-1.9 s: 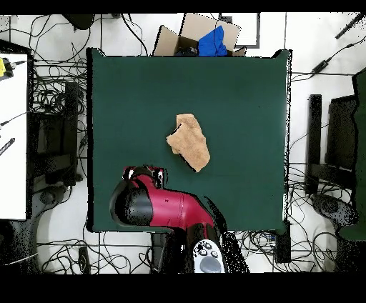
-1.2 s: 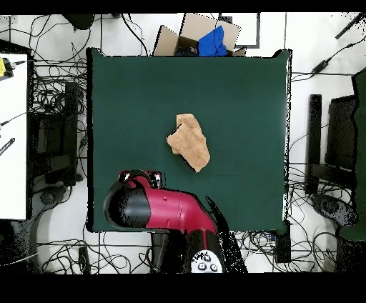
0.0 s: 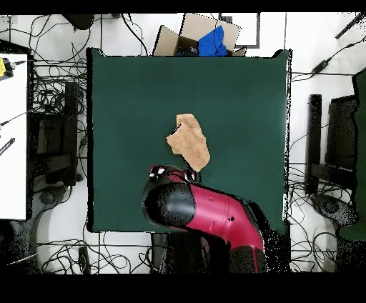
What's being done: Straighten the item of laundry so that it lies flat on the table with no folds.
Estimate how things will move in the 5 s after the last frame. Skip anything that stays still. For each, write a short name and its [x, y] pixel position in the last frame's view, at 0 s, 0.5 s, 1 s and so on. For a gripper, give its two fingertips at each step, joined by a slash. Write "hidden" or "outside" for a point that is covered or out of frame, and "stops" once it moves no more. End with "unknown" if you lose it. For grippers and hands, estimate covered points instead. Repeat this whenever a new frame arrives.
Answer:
tan towel: [189, 141] [189, 141] [189, 141] [189, 141] [189, 141] [190, 140] [192, 138] [193, 139] [193, 137] [193, 133] [192, 129]
gripper: [176, 169]/[176, 169] [206, 169]/[206, 169] [231, 173]/[231, 173] [215, 168]/[215, 168] [200, 161]/[200, 161] [204, 155]/[204, 155] [208, 154]/[208, 154] [209, 154]/[209, 154] [210, 150]/[210, 150] [208, 136]/[208, 136] [207, 129]/[207, 129]

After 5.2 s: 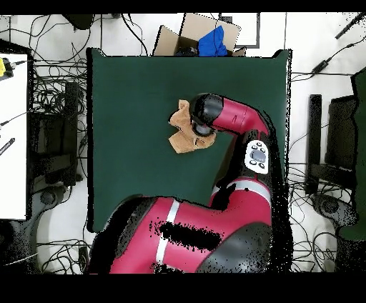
tan towel: [191, 128] [190, 126] [187, 125] [180, 126] [172, 127] [172, 127] [173, 128] [176, 130] [183, 130] [189, 129] [190, 129]
gripper: [205, 124]/[205, 124] [204, 120]/[204, 120] [199, 117]/[199, 117] [187, 113]/[187, 113] [180, 112]/[180, 112] [180, 113]/[180, 113] [183, 115]/[183, 115] [190, 123]/[190, 123] [205, 130]/[205, 130] [215, 138]/[215, 138] [226, 146]/[226, 146]

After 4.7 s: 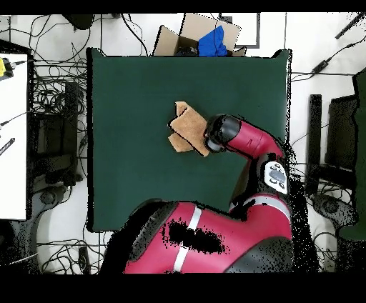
gripper: [217, 140]/[217, 140] [230, 147]/[230, 147] [242, 150]/[242, 150] [243, 152]/[243, 152] [240, 149]/[240, 149] [229, 144]/[229, 144] [213, 138]/[213, 138] [191, 131]/[191, 131] [179, 124]/[179, 124] [176, 118]/[176, 118] [184, 111]/[184, 111]

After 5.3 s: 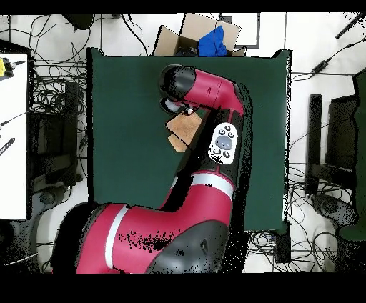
gripper: [184, 108]/[184, 108] [180, 106]/[180, 106] [173, 97]/[173, 97] [172, 92]/[172, 92] [172, 87]/[172, 87] [172, 84]/[172, 84] [170, 81]/[179, 87] [171, 80]/[181, 88] [172, 81]/[182, 89] [176, 87]/[186, 95] [184, 97]/[193, 105]

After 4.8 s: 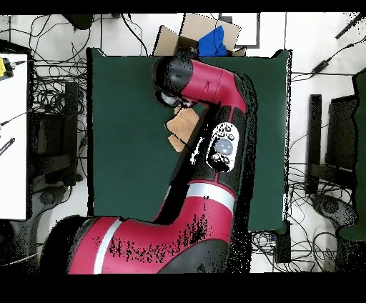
gripper: [180, 94]/[189, 101] [188, 102]/[197, 110] [187, 103]/[196, 111] [185, 104]/[194, 112] [179, 102]/[188, 109] [171, 105]/[180, 111] [165, 108]/[174, 114] [163, 110]/[172, 116] [167, 110]/[175, 116] [175, 111]/[184, 118] [179, 111]/[188, 119]

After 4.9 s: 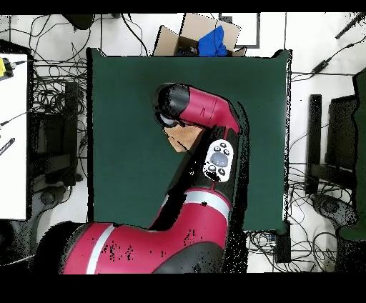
gripper: [179, 111]/[187, 119] [180, 111]/[188, 118] [179, 112]/[188, 119] [176, 115]/[184, 122] [173, 117]/[182, 124] [172, 116]/[181, 123] [170, 115]/[179, 122] [174, 116]/[175, 117] [175, 117]/[175, 117] [175, 117]/[175, 117] [179, 113]/[179, 113]

